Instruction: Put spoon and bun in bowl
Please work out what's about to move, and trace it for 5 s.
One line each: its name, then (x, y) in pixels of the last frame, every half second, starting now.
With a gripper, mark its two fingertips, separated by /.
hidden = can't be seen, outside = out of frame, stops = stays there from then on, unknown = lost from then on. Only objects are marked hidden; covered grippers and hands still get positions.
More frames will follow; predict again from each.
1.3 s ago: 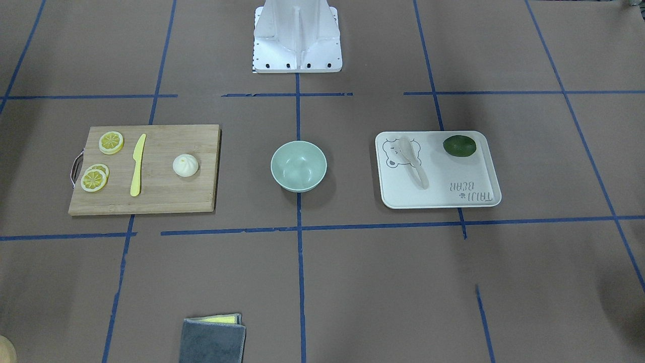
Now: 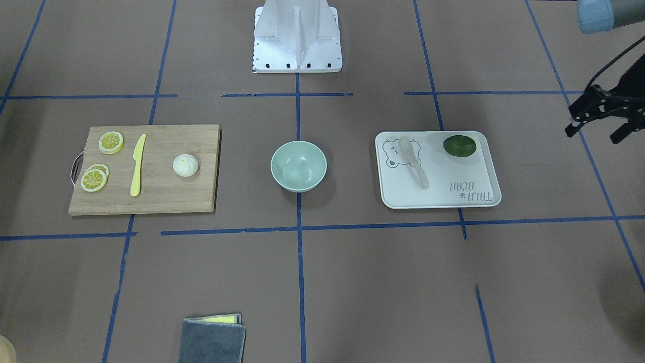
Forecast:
white spoon: (413, 162) (413, 162) (413, 162) (413, 162) (413, 162) (415, 161) (417, 160) (409, 157) (377, 166) (338, 176) (315, 176)
robot's left gripper: (613, 142)/(570, 135) (498, 149)/(461, 150) (446, 159)/(412, 164) (432, 166)/(402, 171) (428, 166)/(401, 170) (418, 168)/(409, 170) (419, 164)/(413, 165) (416, 158)/(410, 159) (377, 166)/(371, 168) (339, 178)/(333, 180) (318, 178)/(312, 179)
robot's right gripper: outside outside outside outside outside outside outside (28, 165)/outside (99, 171)/(60, 173) (138, 166)/(100, 169) (161, 163)/(124, 167)

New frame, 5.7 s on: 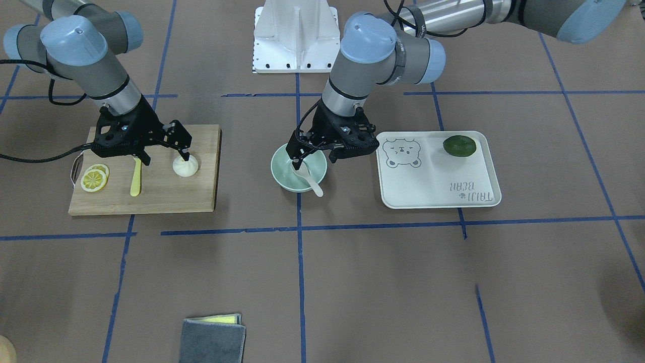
round white bun: (185, 165) (185, 165) (187, 164) (189, 162) (212, 154) (243, 155) (275, 159) (296, 162) (291, 165) stops
robot's left gripper: (329, 162)/(298, 168) (364, 158)/(329, 163) (385, 161)/(349, 167) (400, 163)/(363, 169) (476, 169)/(436, 171) (560, 169)/(515, 167) (631, 164)/(580, 160) (644, 158)/(595, 154) outside/(606, 150) outside/(638, 146) outside
robot's right gripper: (186, 160)/(150, 164) (198, 165)/(163, 169) (197, 166)/(171, 168) (190, 165)/(185, 165) (208, 155)/(203, 155) (257, 158)/(253, 158) (287, 163)/(284, 163) (307, 159)/(281, 162) (314, 155)/(276, 159) (289, 156)/(250, 159) (204, 160)/(159, 163)

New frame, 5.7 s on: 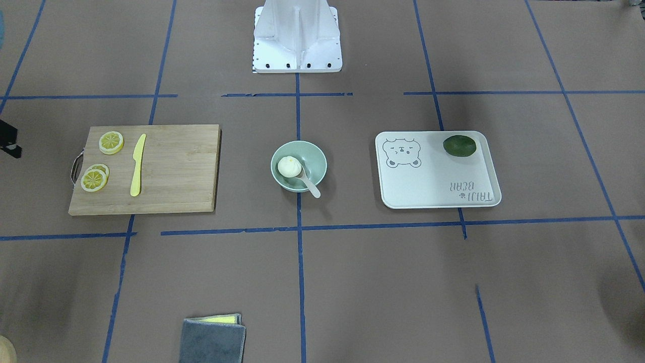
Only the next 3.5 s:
robot's right gripper: (19, 154)/outside outside outside outside outside stops

